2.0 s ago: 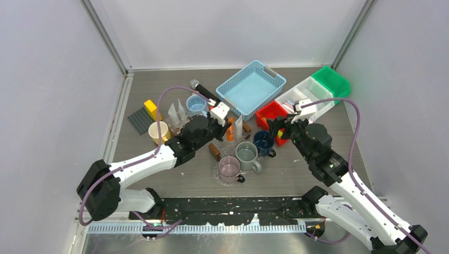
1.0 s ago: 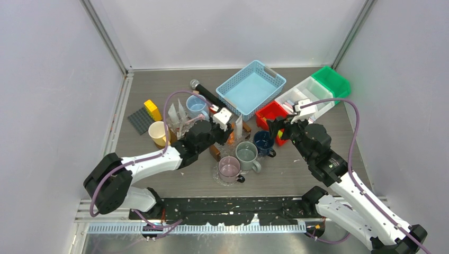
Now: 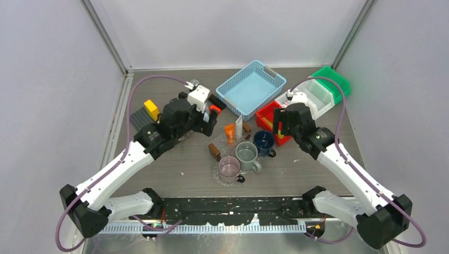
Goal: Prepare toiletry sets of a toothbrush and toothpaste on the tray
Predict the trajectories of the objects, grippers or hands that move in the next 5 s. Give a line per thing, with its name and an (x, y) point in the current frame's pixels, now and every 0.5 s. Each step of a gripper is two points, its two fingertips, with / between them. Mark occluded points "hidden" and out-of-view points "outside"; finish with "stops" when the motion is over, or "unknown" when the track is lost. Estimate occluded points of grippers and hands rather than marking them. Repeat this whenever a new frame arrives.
lime green toothpaste tube: (272, 127) (272, 127) (272, 127) (272, 127) (274, 122) (278, 115) (275, 111) (267, 110) (258, 109) (243, 107) (223, 112)
robot's left gripper: (195, 109)/(216, 120) (168, 111)/(191, 119) (165, 114)/(188, 122) (166, 114)/(189, 122) (171, 114)/(193, 121) (178, 111)/(199, 117) (201, 103)/(219, 107) (229, 95)/(244, 97) (245, 95)/(250, 95) (243, 91)/(243, 91) (218, 98)/(219, 99)
robot's right gripper: (275, 124)/(294, 124) (279, 123)/(291, 127) (276, 129)/(285, 132) (274, 129)/(281, 132) (281, 126)/(281, 126) (283, 125)/(283, 125) (279, 113)/(279, 113) (263, 115)/(263, 115) (260, 116)/(260, 116) (259, 118)/(266, 114) (263, 119)/(276, 115)

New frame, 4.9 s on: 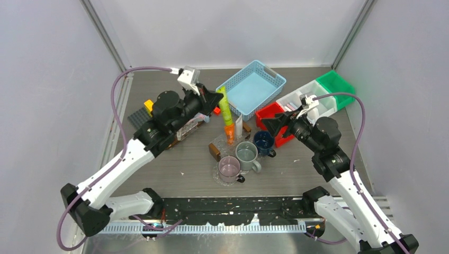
lime green toothpaste tube: (225, 106) (220, 126) (221, 131) (220, 135) (222, 138) stops
robot's left gripper: (222, 94)/(222, 94) (218, 120)/(219, 120) (221, 122)/(221, 122) (218, 126)/(219, 126) (219, 129)/(221, 130) (212, 127)/(223, 132) (191, 113)/(212, 122) (162, 112)/(186, 123) (161, 118)/(184, 127) stops
robot's right gripper: (262, 119)/(275, 114) (267, 118)/(282, 115) (271, 118)/(286, 115) (272, 118)/(287, 115) (271, 119)/(287, 116) (271, 119)/(287, 117) (281, 112)/(300, 113) (308, 113)/(322, 124) (319, 120)/(324, 131) (311, 108)/(320, 114) (305, 115)/(313, 116)

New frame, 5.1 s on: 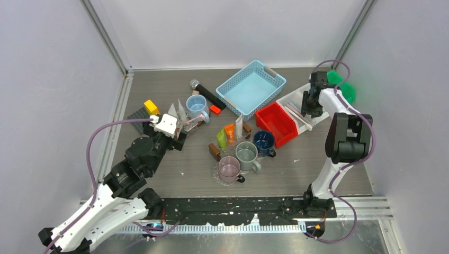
robot's right gripper: (305, 116)/(312, 117) (304, 117)/(309, 117) (301, 114)/(310, 113) (302, 113)/(308, 112) (302, 113)/(306, 113) (303, 110)/(307, 110) (303, 115)/(305, 115) (301, 117)/(305, 116) (300, 121)/(301, 121) (303, 109)/(304, 109) (287, 113)/(289, 113)

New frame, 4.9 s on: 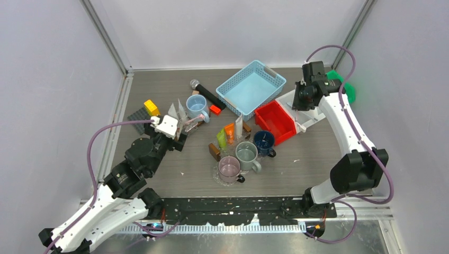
pink toothbrush: (295, 109) (281, 108) (277, 106) (275, 112) (275, 117) (275, 120) (275, 120) (266, 116) (242, 122) (214, 155) (217, 166)
robot's left gripper: (163, 118)/(185, 128) (184, 116)/(202, 128) (224, 117)/(240, 131) (252, 111)/(265, 130) (261, 115)/(269, 129) (267, 120)/(273, 128) (270, 122)/(271, 123) (261, 120)/(262, 122) (232, 127)/(234, 129) (206, 158)/(207, 160) (212, 167)/(213, 168)
robot's right gripper: (294, 109)/(295, 109) (275, 114)/(277, 115) (271, 108)/(272, 109) (271, 111)/(272, 112) (271, 118)/(272, 119) (271, 119)/(272, 120) (271, 118)/(272, 120) (266, 106)/(278, 120) (280, 98)/(299, 108) (279, 105)/(301, 112) (280, 106)/(303, 112)

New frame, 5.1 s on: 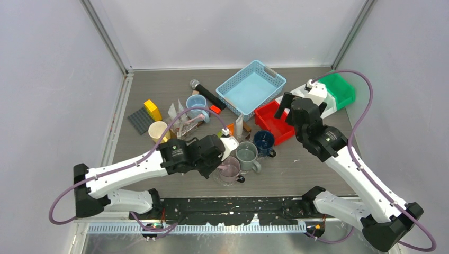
pink toothbrush: (217, 167) (227, 175) stops
robot's left gripper: (212, 167)/(213, 168) (207, 158)/(219, 173) (188, 131)/(206, 146) (165, 119)/(186, 130) (161, 116)/(182, 125) (161, 116)/(182, 125) (162, 116)/(183, 125) (162, 116)/(183, 125) (163, 116)/(184, 125) (165, 116)/(186, 125) (176, 112)/(197, 121)
robot's right gripper: (281, 106)/(304, 112) (296, 106)/(317, 114) (301, 104)/(316, 110) (296, 110)/(307, 113) (292, 117)/(302, 119) (298, 121)/(299, 121) (298, 117)/(303, 118) (300, 108)/(307, 107) (298, 115)/(303, 113) (300, 114)/(301, 113) (305, 102)/(306, 101)

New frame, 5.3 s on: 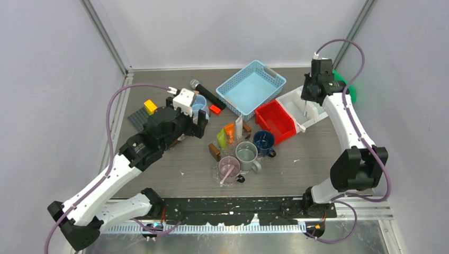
light blue toothbrush: (306, 102) (295, 100) (286, 101) (280, 105) (277, 107) (271, 109) (254, 120) (239, 141) (238, 153) (243, 154) (246, 154)
robot's left gripper: (188, 111)/(207, 119) (221, 113)/(238, 121) (246, 112)/(261, 121) (259, 115)/(272, 123) (264, 118)/(272, 122) (266, 121)/(268, 122) (245, 128)/(246, 130) (226, 150)/(227, 151) (225, 159)/(227, 160) (229, 159)/(234, 164) (225, 141)/(240, 154)
robot's right gripper: (305, 97)/(306, 97) (293, 100)/(294, 100) (283, 101)/(283, 102) (276, 107)/(276, 108) (273, 108)/(273, 109) (271, 108)/(273, 112) (281, 106)/(292, 115) (300, 111)/(316, 121) (301, 115)/(318, 125) (301, 117)/(319, 126) (294, 111)/(314, 117)

